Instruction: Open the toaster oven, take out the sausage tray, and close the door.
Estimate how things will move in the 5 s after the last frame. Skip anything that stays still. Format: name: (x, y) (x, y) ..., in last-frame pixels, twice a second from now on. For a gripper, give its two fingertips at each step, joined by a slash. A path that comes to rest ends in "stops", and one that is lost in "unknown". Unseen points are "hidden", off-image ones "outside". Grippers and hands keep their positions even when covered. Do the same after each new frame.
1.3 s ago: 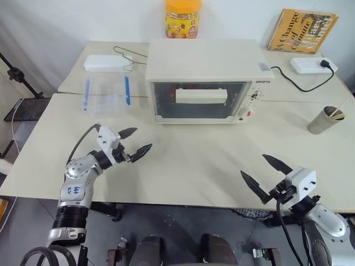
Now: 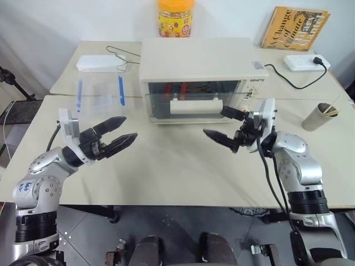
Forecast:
glass oven door with white handle: (194, 106) (194, 123) (193, 134) (192, 142) (189, 143) (187, 143) (185, 143) (183, 144) (183, 143) (185, 143) (187, 143)
metal baking tray: (191, 90) (191, 90) (193, 90) (193, 90) (189, 90) (188, 90) (186, 90) (183, 92) (181, 102) (184, 114) (185, 120)
red sausage: (168, 89) (169, 89) (170, 89) (170, 89) (166, 89) (164, 89) (163, 89) (160, 90) (160, 100) (163, 111) (162, 118)
red sausage: (184, 90) (184, 90) (185, 90) (185, 90) (182, 90) (180, 90) (179, 91) (176, 93) (177, 103) (181, 115) (181, 122)
left gripper: (126, 117)/(138, 134) (136, 108)/(143, 115) (155, 128)/(158, 132) (169, 146)/(169, 147) (148, 136)/(157, 149) (132, 121)/(151, 139) (135, 110)/(155, 127) (141, 95)/(160, 113) (142, 91)/(159, 109) (145, 99)/(158, 115) (149, 108)/(155, 119)
right gripper: (215, 109)/(203, 130) (224, 130)/(212, 156) (246, 142)/(232, 165) (260, 140)/(243, 162) (222, 100)/(213, 115) (195, 92)/(196, 99) (189, 95)/(190, 99) (185, 99)/(186, 102) (184, 113)/(186, 116) (189, 126)/(190, 131) (190, 133)/(192, 137)

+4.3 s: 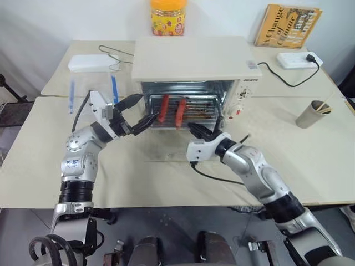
glass oven door with white handle: (185, 143) (186, 143) (188, 143) (190, 142) (189, 143) (189, 142) (190, 142) (191, 141) (191, 140) (194, 118) (197, 102)
metal baking tray: (184, 111) (184, 118) (185, 124) (185, 129) (182, 129) (174, 132) (141, 135) (109, 138) (83, 141) (104, 153) (132, 161)
red sausage: (163, 109) (162, 116) (161, 123) (161, 128) (164, 130) (163, 136) (133, 142) (102, 149) (79, 154) (96, 165) (118, 171)
red sausage: (181, 112) (181, 119) (181, 126) (180, 131) (177, 131) (170, 134) (140, 137) (110, 140) (87, 142) (106, 155) (130, 164)
left gripper: (144, 95)/(159, 113) (148, 105)/(156, 117) (151, 114)/(154, 122) (155, 124)/(154, 128) (157, 126)/(156, 129) (154, 130)/(153, 134) (124, 139)/(124, 142) (94, 148)/(94, 151) (70, 155)/(72, 158) (88, 163)/(89, 166) (111, 166)/(112, 169)
right gripper: (188, 124)/(190, 128) (190, 130)/(191, 134) (191, 136)/(193, 141) (192, 141)/(194, 146) (191, 138)/(192, 148) (190, 139)/(186, 153) (200, 142)/(198, 153) (211, 146)/(211, 152) (219, 150)/(220, 152) (230, 138)/(227, 149) (245, 136)/(239, 155)

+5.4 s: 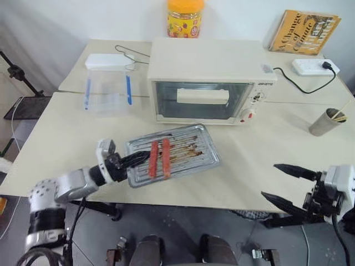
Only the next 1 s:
metal baking tray: (172, 155) (207, 157) (208, 166)
red sausage: (153, 160) (192, 158) (197, 167)
red sausage: (166, 158) (203, 160) (204, 168)
left gripper: (150, 152)/(149, 156) (190, 151)/(189, 154) (195, 155)/(193, 158)
right gripper: (273, 165)/(261, 192) (286, 185)/(269, 212) (283, 183)/(265, 209)

